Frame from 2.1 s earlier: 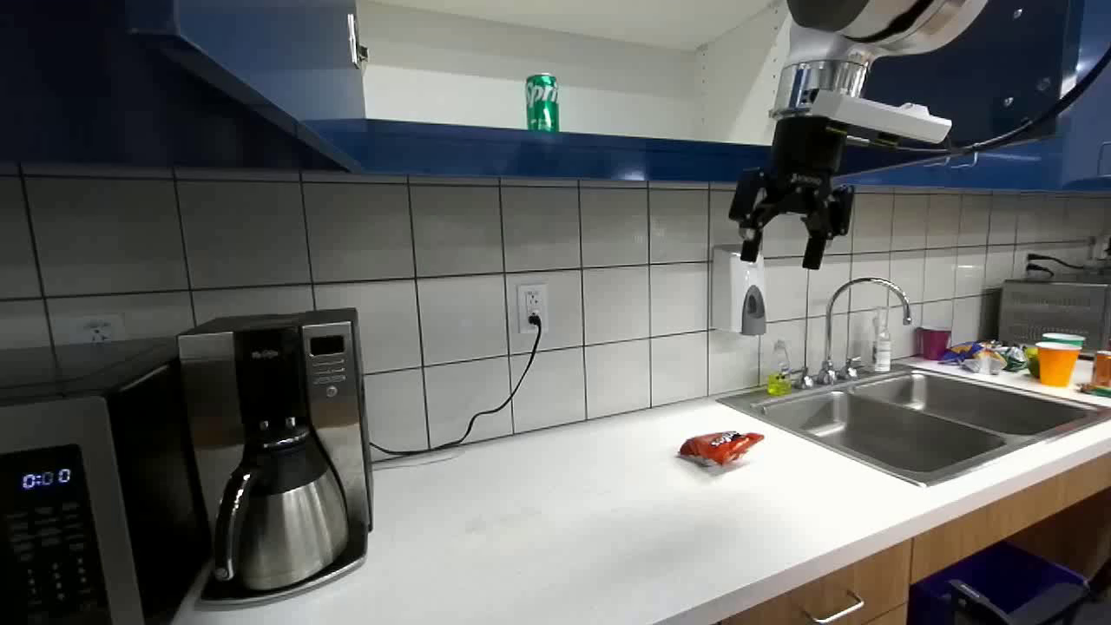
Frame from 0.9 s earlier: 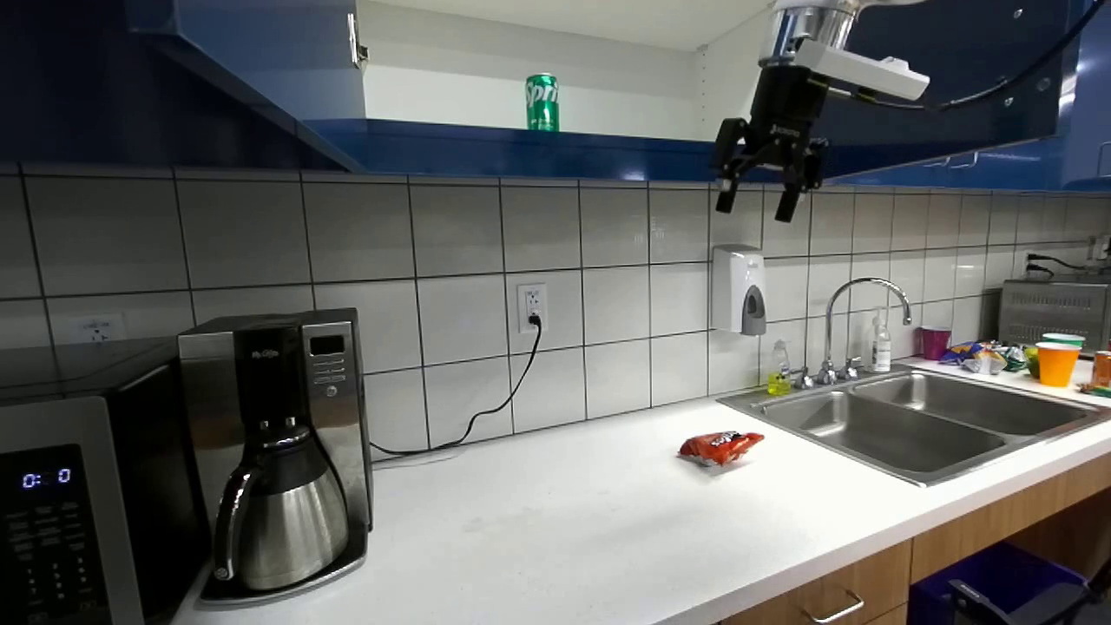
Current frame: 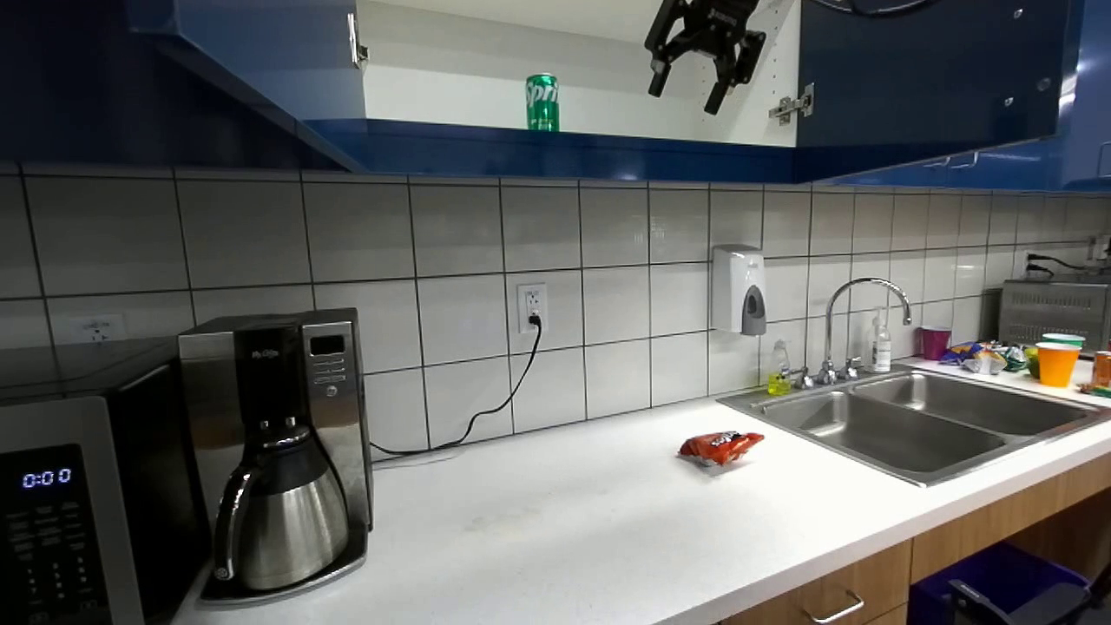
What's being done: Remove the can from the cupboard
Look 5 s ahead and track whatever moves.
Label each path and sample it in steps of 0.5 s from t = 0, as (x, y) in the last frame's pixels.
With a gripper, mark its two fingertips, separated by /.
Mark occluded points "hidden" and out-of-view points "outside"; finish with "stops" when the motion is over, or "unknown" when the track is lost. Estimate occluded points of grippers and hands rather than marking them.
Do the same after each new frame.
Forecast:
gripper: (706, 111)/(656, 97) (667, 83)/(617, 66) (636, 71)/(586, 54) (617, 75)/(569, 60) (592, 93)/(545, 80) (584, 100)/(537, 89) (579, 105)/(532, 95) (573, 111)/(527, 101) (568, 114)/(523, 104) (559, 118)/(523, 109) (553, 119)/(523, 112)

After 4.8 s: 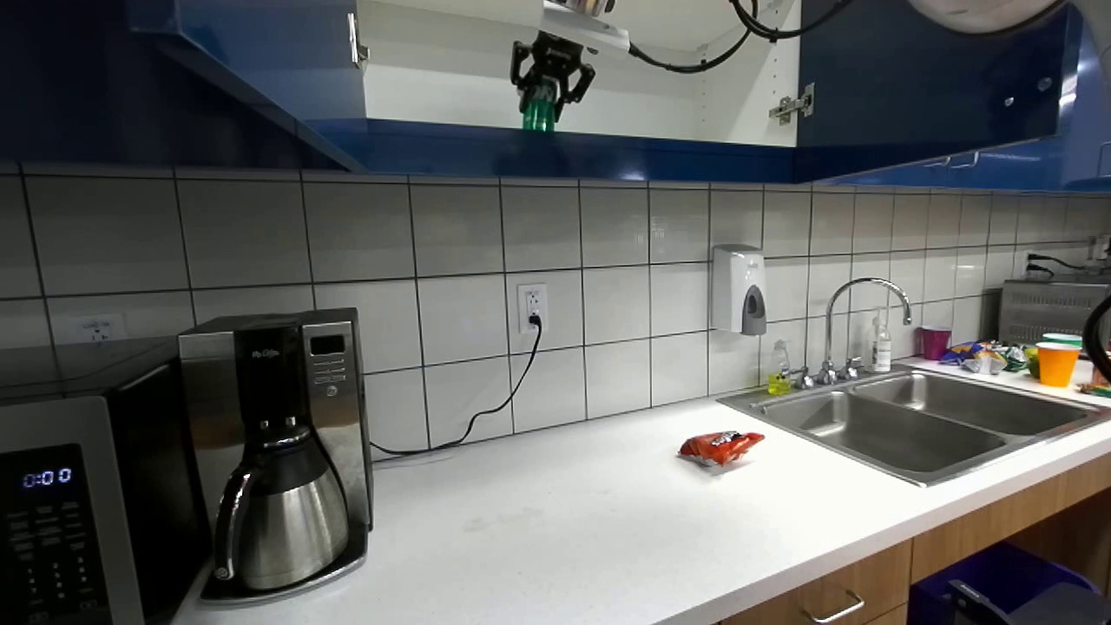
green Sprite can: (542, 104) (538, 99) (540, 73) (561, 39) (594, 34) (628, 71) (654, 132) (664, 193) (667, 251) (667, 302) (662, 347)
gripper: (554, 119)/(524, 112) (551, 114)/(521, 107) (553, 79)/(522, 70) (576, 47)/(543, 37) (611, 39)/(576, 29) (643, 81)/(607, 72) (668, 148)/(632, 138) (677, 208)/(642, 199) (677, 260)/(643, 254) (677, 311)/(644, 307) (673, 355)/(640, 353)

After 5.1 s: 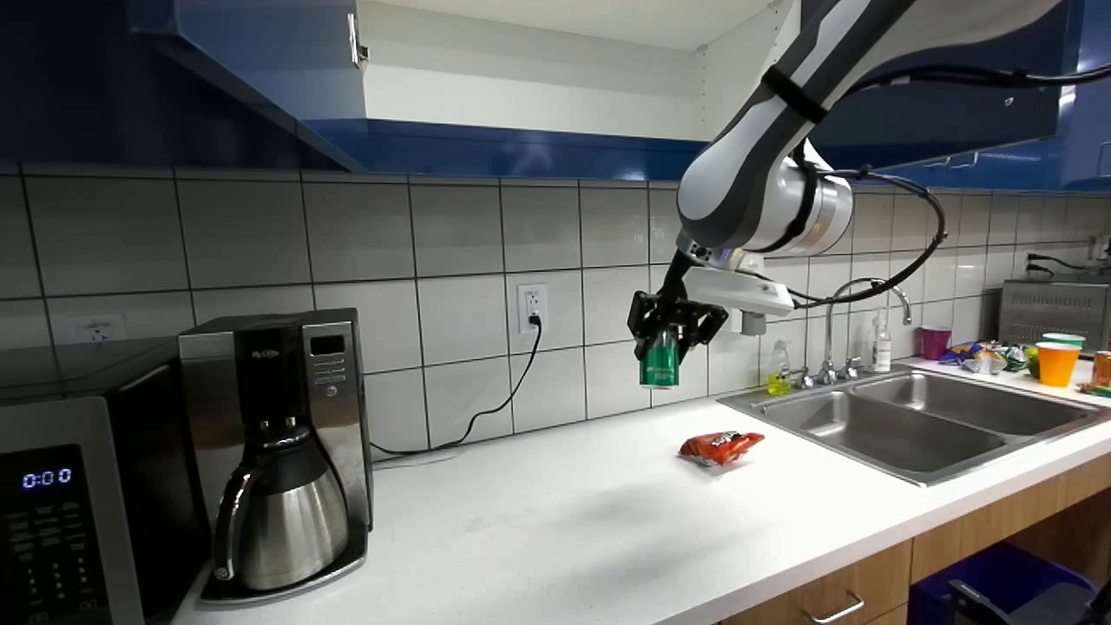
green Sprite can: (661, 352) (661, 369) (661, 370) (661, 380) (646, 406) (626, 439) (620, 465) (615, 473) stops
gripper: (673, 361)/(640, 359) (673, 377)/(640, 376) (673, 377)/(640, 376) (674, 383)/(641, 382) (658, 410)/(626, 410) (639, 439)/(608, 443) (628, 465)/(599, 469) (627, 481)/(599, 488) (621, 465)/(595, 472) stops

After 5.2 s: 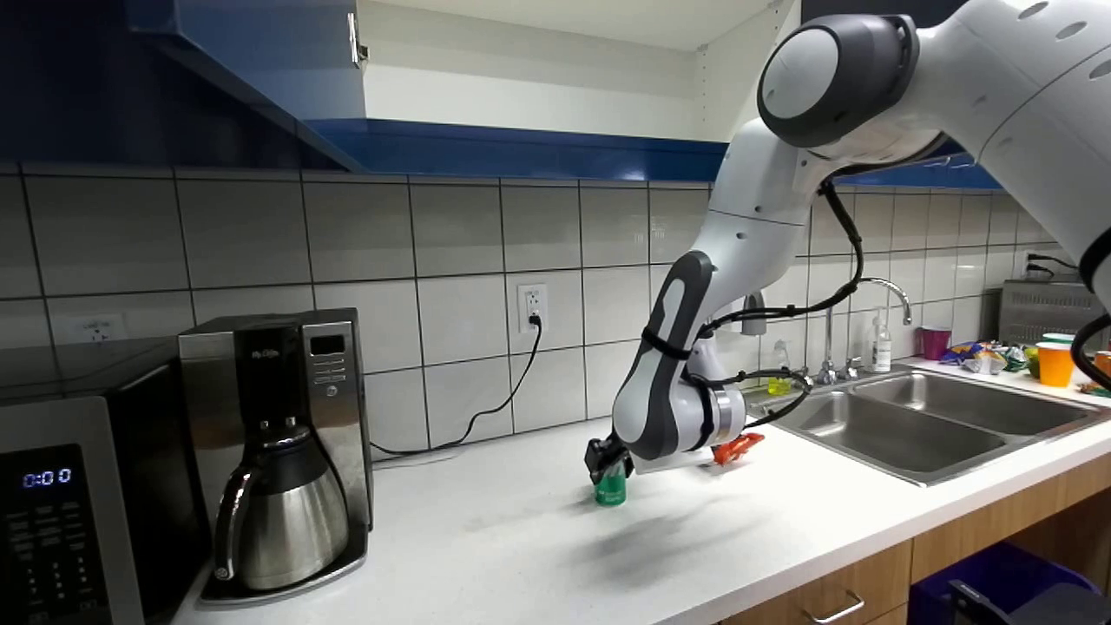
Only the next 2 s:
gripper: (623, 473)/(595, 481) (637, 476)/(598, 487) (652, 469)/(611, 481) (668, 446)/(625, 458) (670, 430)/(625, 440)

